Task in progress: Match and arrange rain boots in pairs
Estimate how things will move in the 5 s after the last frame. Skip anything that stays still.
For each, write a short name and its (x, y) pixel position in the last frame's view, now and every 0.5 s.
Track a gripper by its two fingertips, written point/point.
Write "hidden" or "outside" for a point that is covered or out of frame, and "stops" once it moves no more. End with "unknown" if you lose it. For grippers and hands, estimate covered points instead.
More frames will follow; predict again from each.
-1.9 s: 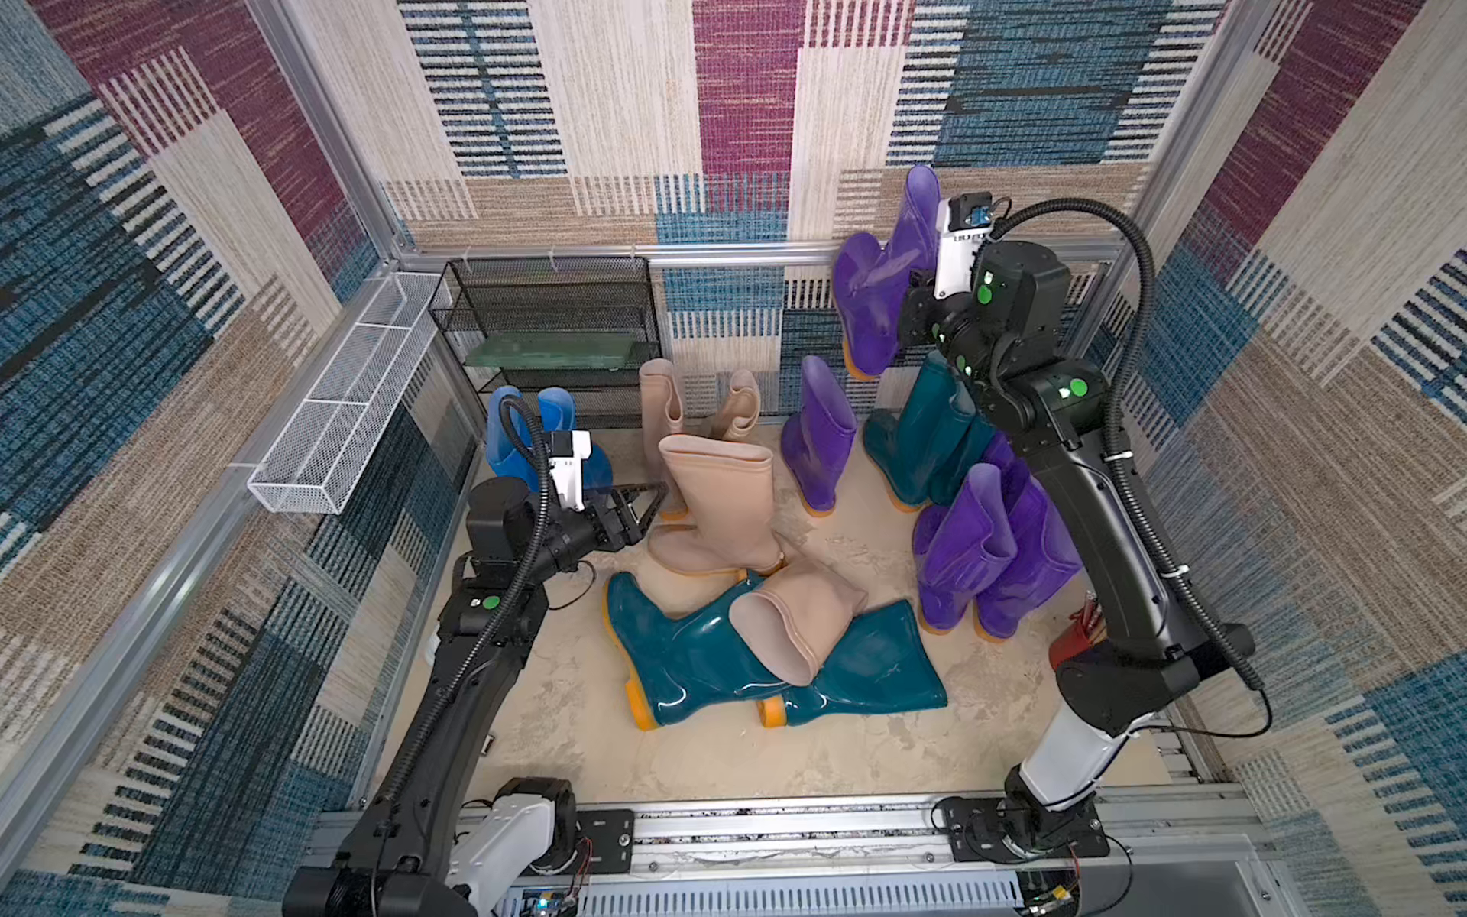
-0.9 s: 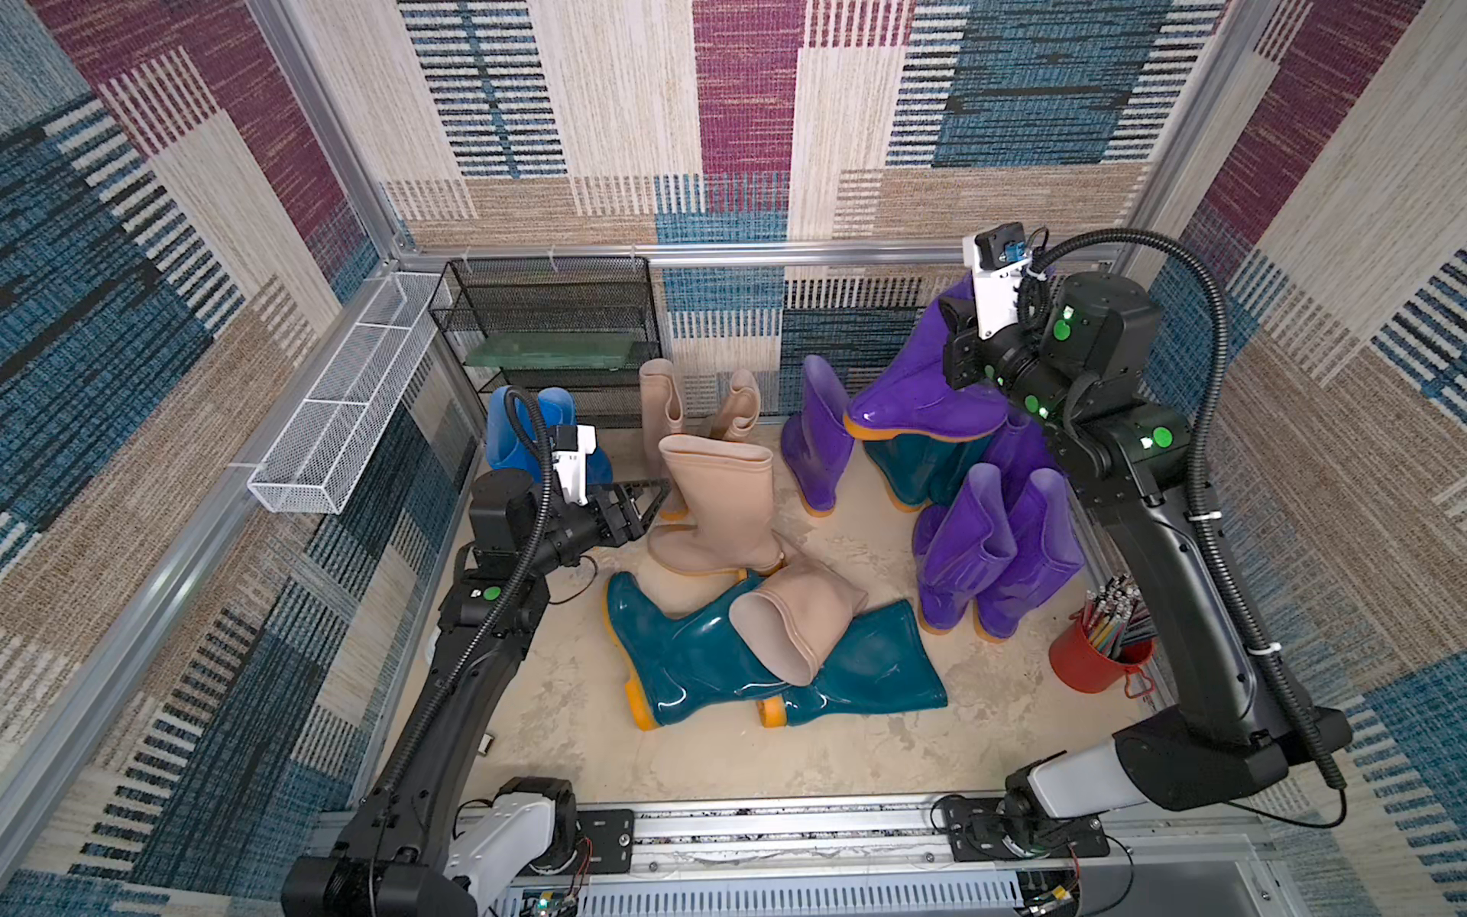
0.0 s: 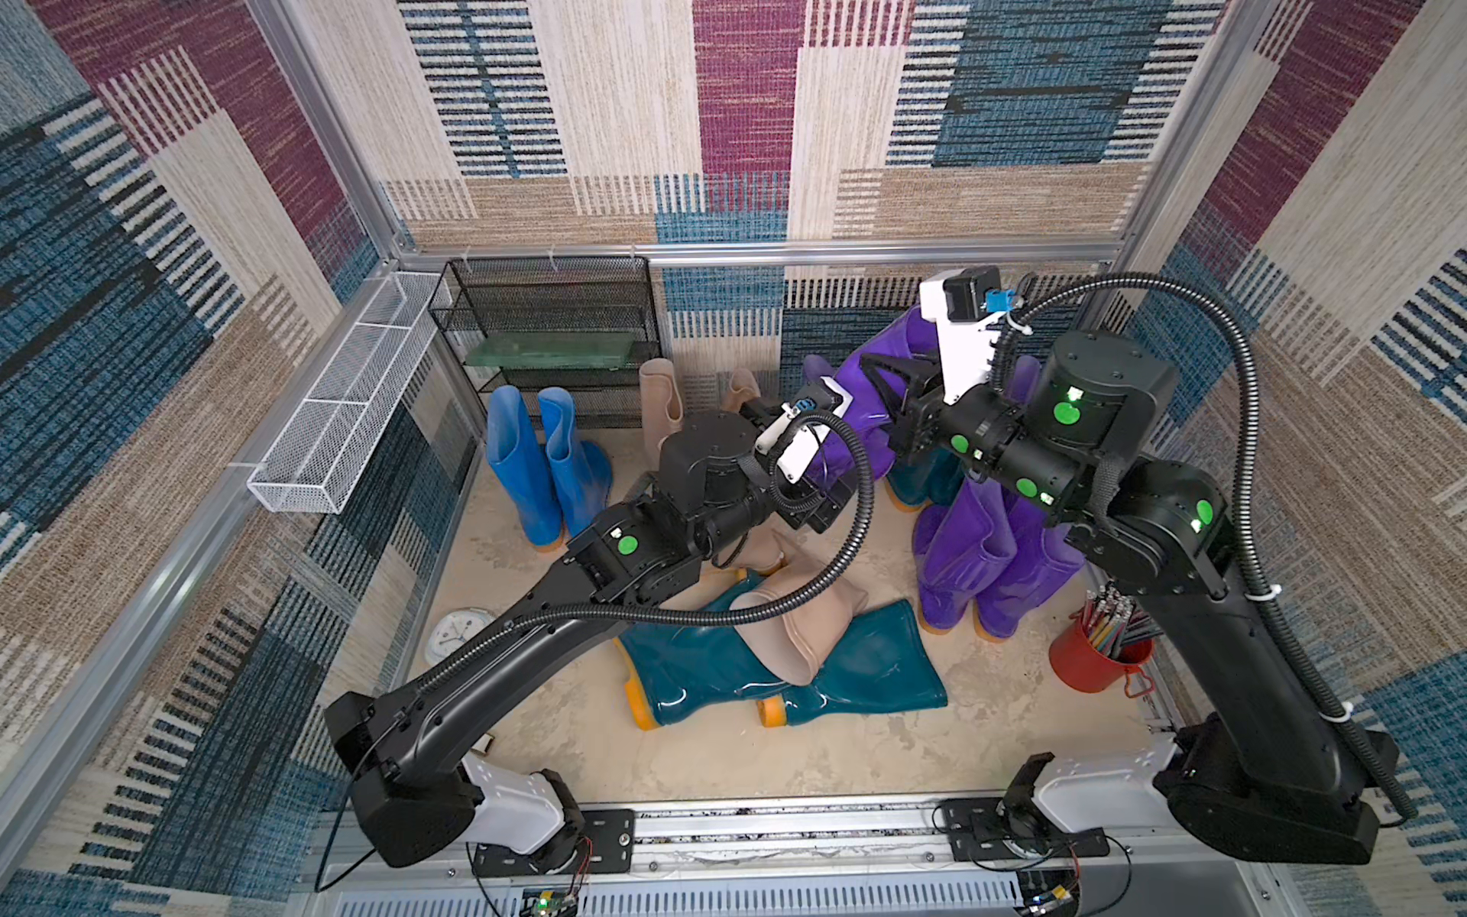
purple rain boot: (878, 397) (855, 411) (803, 377) (759, 346) (734, 354) (730, 364) (740, 378) (749, 390) (763, 371) (831, 351) (901, 341)
robot's left gripper: (801, 407)/(862, 463) (831, 435)/(837, 440) (781, 383)/(786, 384) (753, 372)/(760, 370) (745, 383)/(750, 381) (736, 367)/(742, 363) (710, 394)/(770, 369) (729, 366)/(801, 348) (676, 374)/(748, 359) (754, 400)/(816, 401) (842, 435)/(896, 446)
robot's right gripper: (861, 359)/(866, 356) (840, 364)/(888, 339) (841, 391)/(910, 365) (741, 466)/(806, 417) (721, 464)/(790, 428) (738, 425)/(765, 419) (774, 416)/(781, 414) (789, 435)/(795, 433) (813, 417)/(819, 415) (908, 380)/(914, 378) (950, 375)/(955, 375)

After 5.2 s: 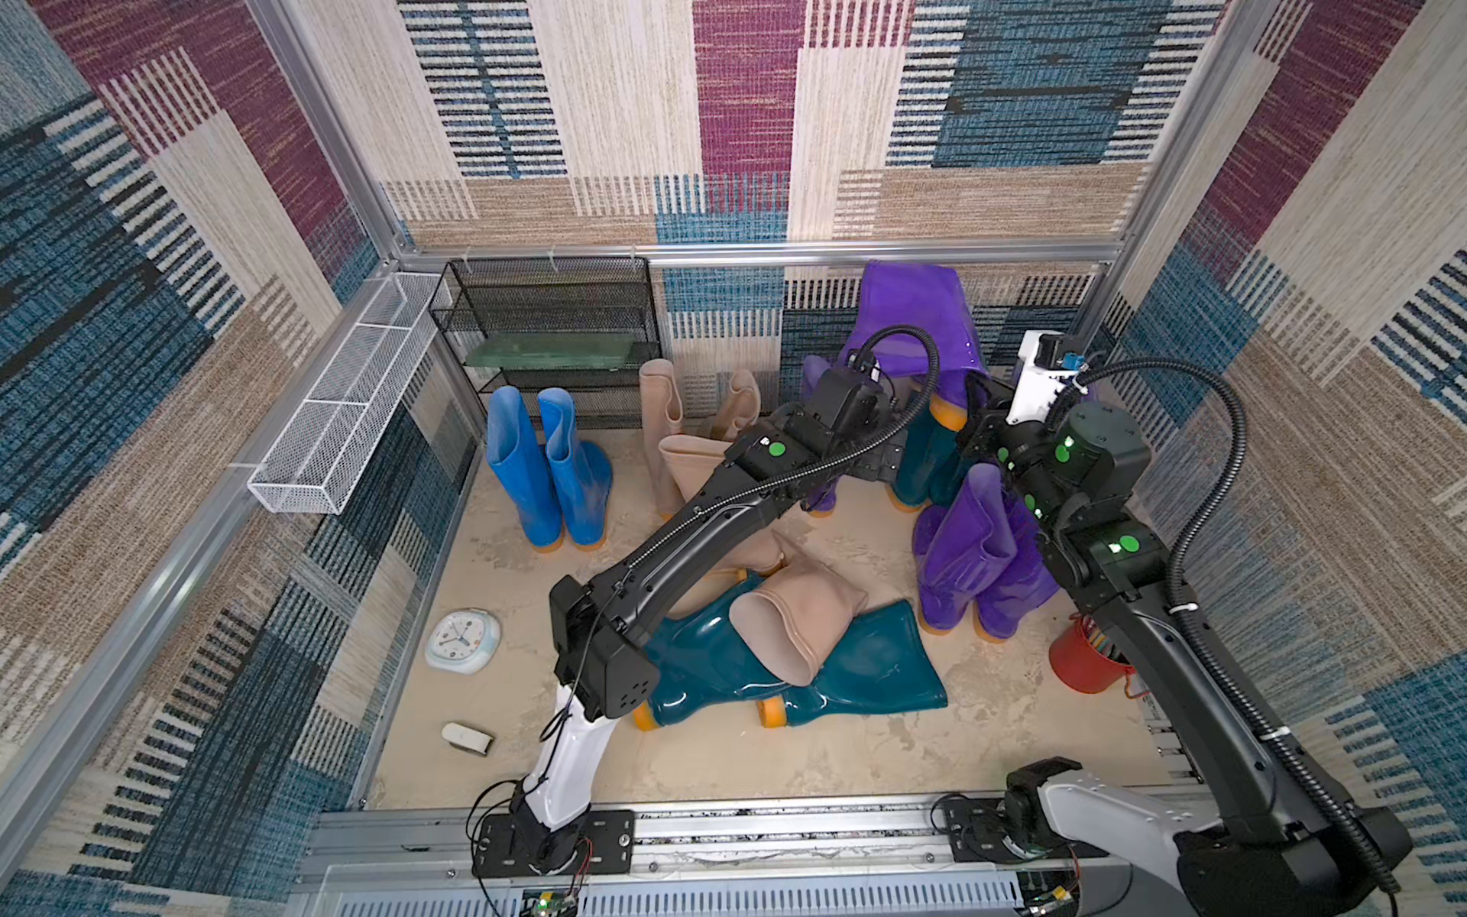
purple rain boot: (921, 337) (938, 335) (946, 328) (955, 321) (915, 339) (844, 353) (841, 328) (821, 385) (818, 401) (838, 429) (842, 440)
purple rain boot: (818, 436) (818, 436) (818, 434) (818, 432) (805, 429) (793, 436) (791, 438) (793, 433) (793, 431) (791, 434) (791, 448)
robot's left gripper: (835, 427)/(898, 442) (826, 431)/(835, 434) (814, 418)/(831, 423) (828, 442)/(855, 451) (802, 430)/(805, 431) (775, 442)/(779, 443) (774, 441)/(777, 442) (779, 437)/(783, 437) (788, 435)/(792, 434) (795, 439)/(798, 439) (788, 440)/(809, 441)
robot's right gripper: (967, 374)/(973, 374) (985, 371)/(991, 371) (988, 371)/(993, 372) (1023, 362)/(1027, 363) (959, 370)/(963, 371) (889, 377)/(892, 377) (899, 360)/(904, 360) (865, 416)/(869, 416) (845, 435)/(849, 435) (835, 474)/(866, 477) (841, 409)/(891, 415)

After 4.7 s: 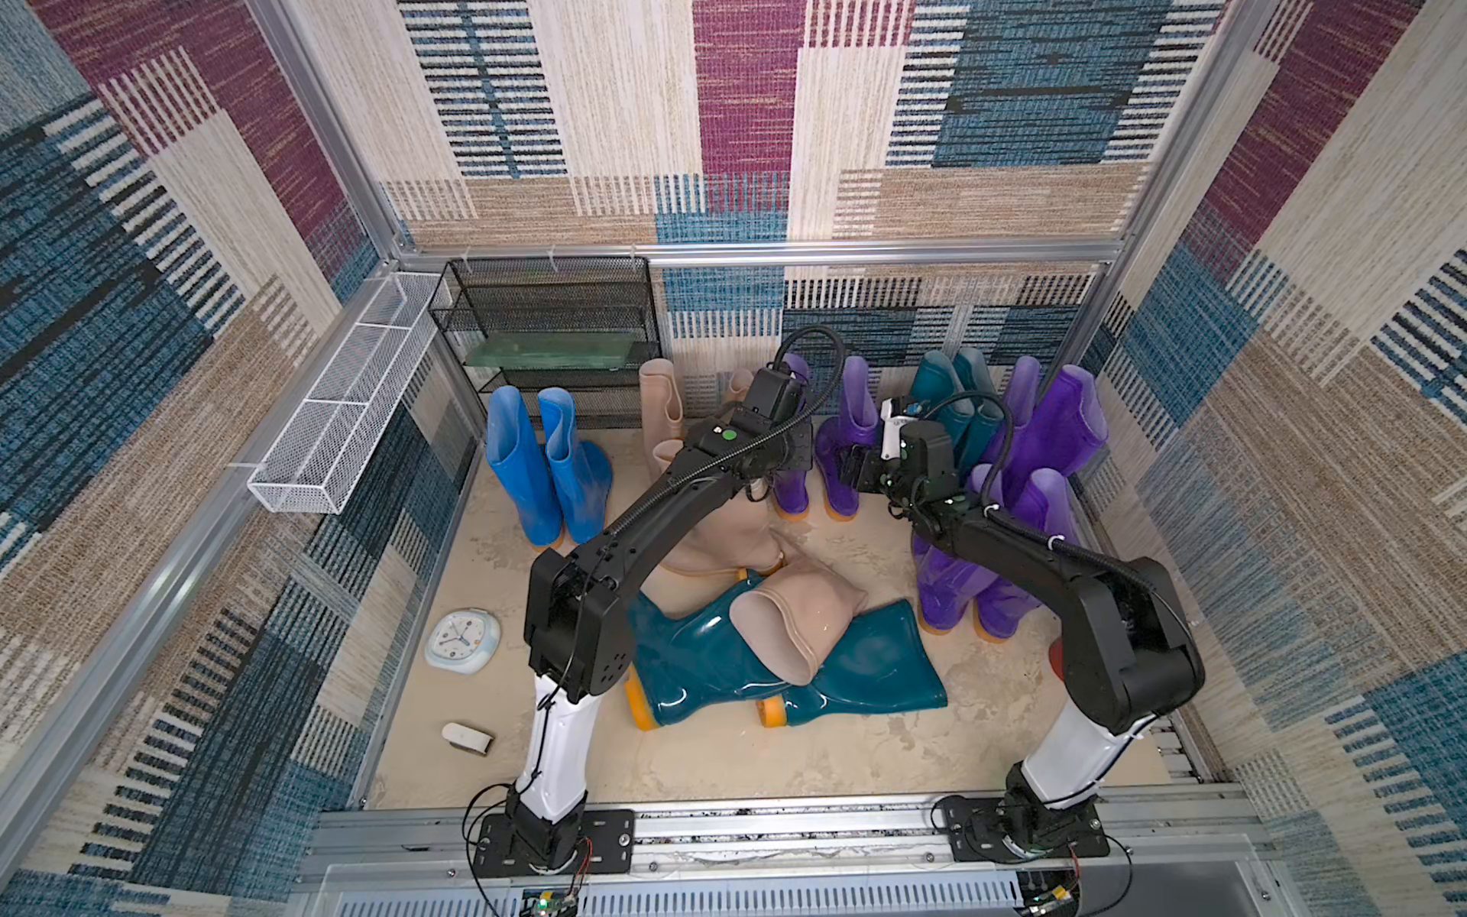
purple rain boot: (791, 436) (791, 456) (784, 457) (790, 459) (813, 463) stops
beige rain boot: (720, 514) (720, 514) (720, 514) (720, 514) (720, 514) (720, 514) (720, 514) (720, 514) (722, 513) (732, 491) (742, 438)
robot's left gripper: (794, 442)/(798, 442) (787, 414)/(825, 418) (775, 408)/(800, 411) (814, 413)/(817, 413) (845, 412)/(848, 413) (849, 409)/(851, 409) (825, 354)/(874, 379) (662, 452)/(722, 465) (568, 500)/(628, 490) (576, 489)/(631, 479) (574, 479)/(628, 468)
robot's right gripper: (835, 451)/(877, 455) (840, 392)/(892, 400) (824, 400)/(866, 406) (857, 387)/(859, 388) (895, 385)/(897, 385) (903, 378)/(905, 378) (879, 384)/(922, 385) (760, 499)/(811, 463) (729, 482)/(737, 476) (770, 442)/(774, 440) (791, 386)/(796, 384)

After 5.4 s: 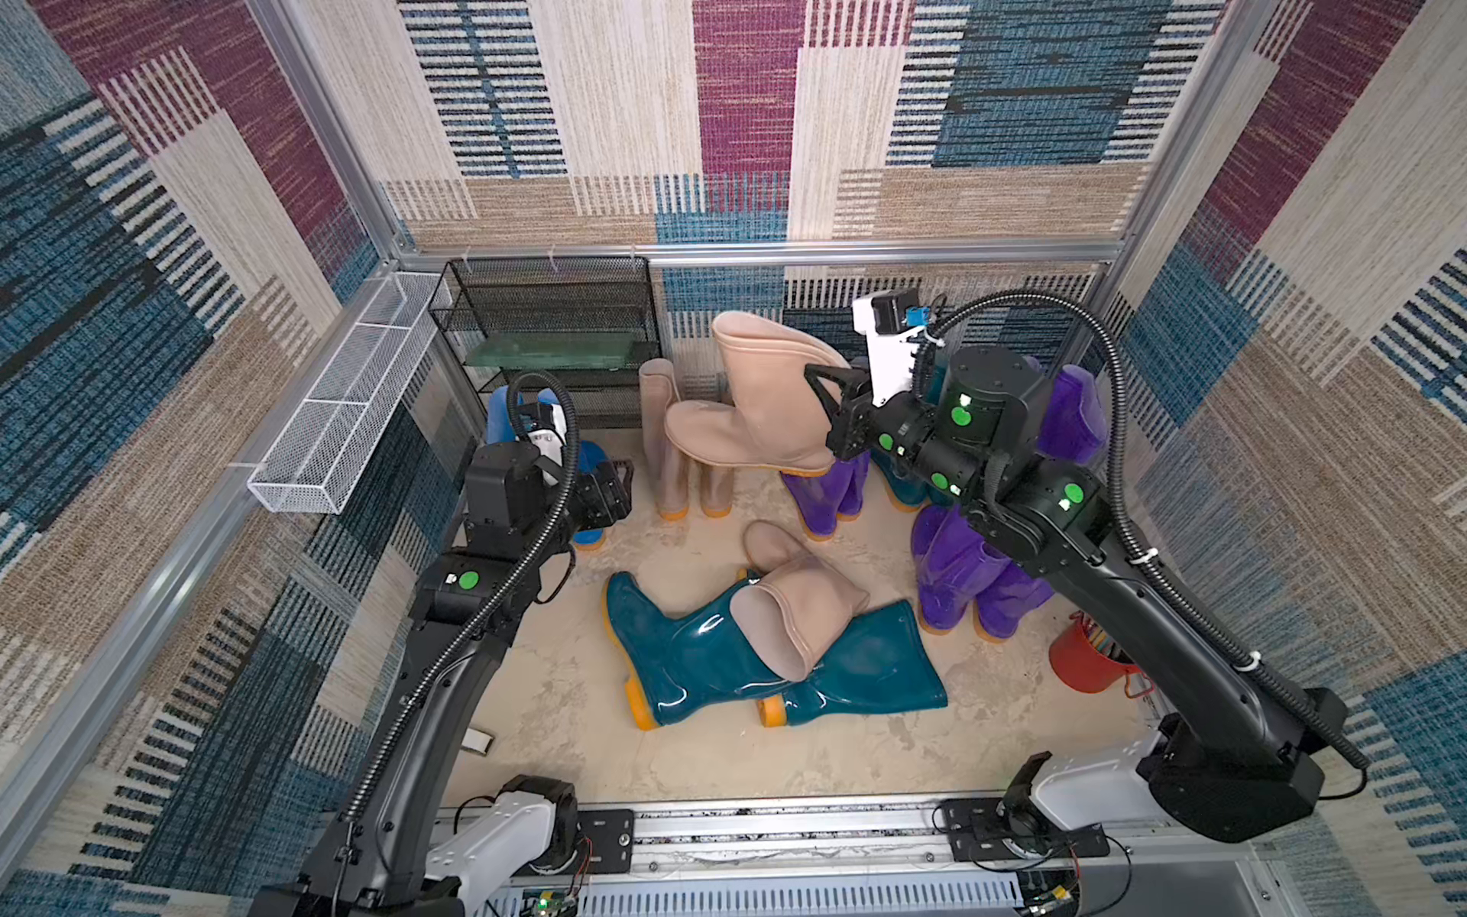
beige rain boot: (763, 403) (723, 460) (684, 482) (690, 481) (704, 462) (705, 456) (714, 462) (841, 399) (941, 344) stops
robot's left gripper: (584, 474)/(630, 465) (590, 493)/(632, 493) (648, 465)/(685, 477) (681, 462)/(683, 463) (693, 444)/(694, 445) (699, 436)/(700, 437) (669, 409)/(686, 416) (690, 432)/(727, 433) (715, 423)/(761, 424) (756, 414)/(760, 414) (802, 414)/(805, 415)
robot's right gripper: (805, 370)/(809, 368) (757, 398)/(761, 396) (716, 429)/(720, 426) (723, 438)/(750, 413) (790, 511)/(819, 458) (737, 535)/(746, 482) (743, 503)/(745, 500) (926, 413)/(932, 413) (938, 400)/(944, 400) stops

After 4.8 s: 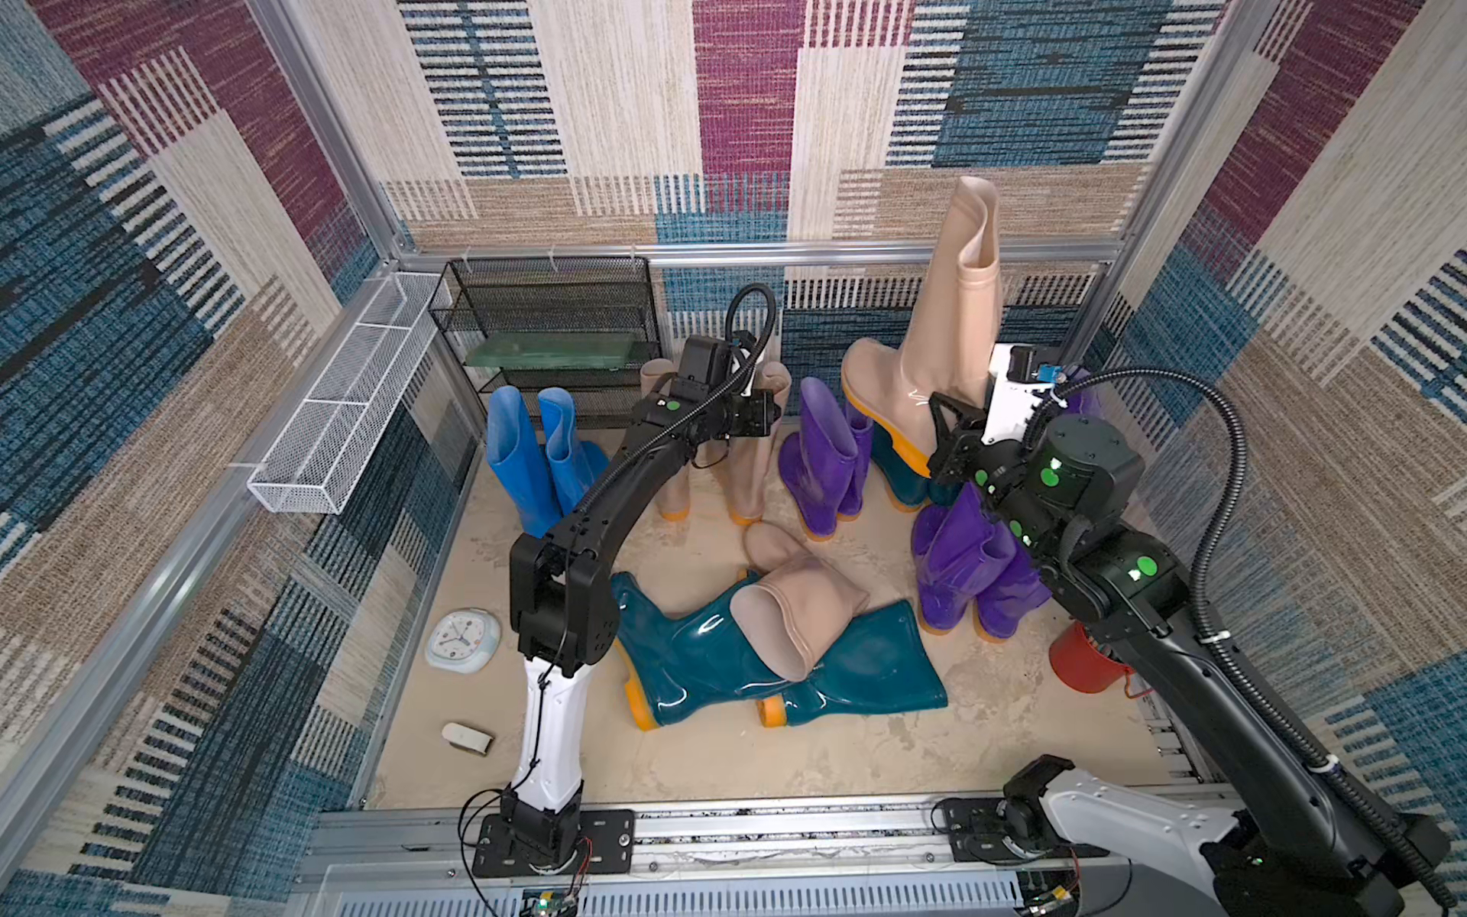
beige rain boot: (938, 342) (942, 338) (920, 348) (906, 355) (889, 361) (818, 387) (705, 417) (667, 435) (659, 443) stops
beige rain boot: (665, 438) (665, 438) (665, 438) (680, 441) (706, 450) (720, 458) stops
robot's left gripper: (779, 412)/(782, 412) (796, 437)/(803, 438) (698, 387)/(749, 391) (676, 424)/(703, 425) (756, 444)/(758, 445) (656, 398)/(718, 410) (505, 478)/(574, 458) (507, 504)/(566, 479) (514, 505)/(568, 482) (531, 499)/(583, 479) (579, 450)/(626, 435)
robot's right gripper: (934, 396)/(940, 395) (943, 394)/(950, 394) (917, 405)/(923, 404) (907, 410)/(912, 409) (912, 411)/(918, 410) (827, 442)/(832, 441) (697, 479)/(702, 478) (680, 467)/(685, 467) (656, 480)/(671, 479) (640, 497)/(695, 490) (682, 421)/(747, 408)

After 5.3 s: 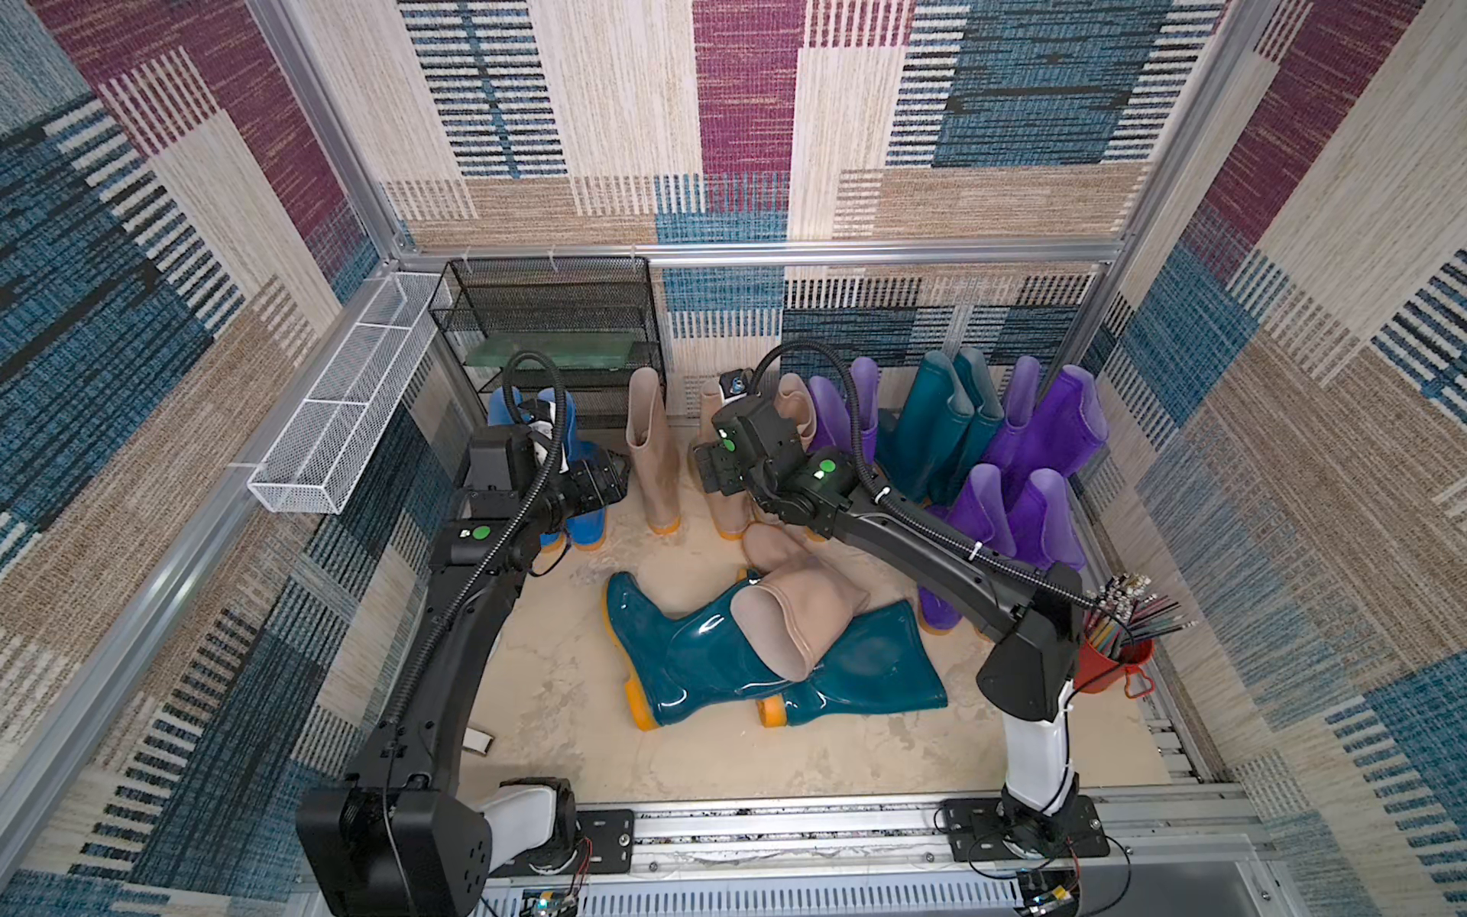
beige rain boot: (795, 605) (795, 605) (795, 605) (795, 605) (795, 605) (795, 605) (805, 589) (817, 569) (830, 550) (825, 546) (838, 542)
robot's left gripper: (583, 475)/(629, 460) (575, 473)/(622, 460) (562, 472)/(610, 458) (563, 470)/(609, 456) (597, 479)/(644, 474) (728, 614)/(768, 615) (789, 589)/(819, 593) (816, 543)/(847, 547) (819, 528)/(852, 532) (797, 512)/(829, 516) (757, 586)/(804, 608)
robot's right gripper: (707, 452)/(767, 432) (712, 444)/(723, 441) (689, 429)/(693, 428) (676, 426)/(702, 418) (731, 487)/(792, 462) (813, 585)/(872, 562) (825, 590)/(882, 570) (816, 627)/(863, 594) (842, 569)/(898, 555) (832, 543)/(846, 539) (888, 525)/(895, 524)

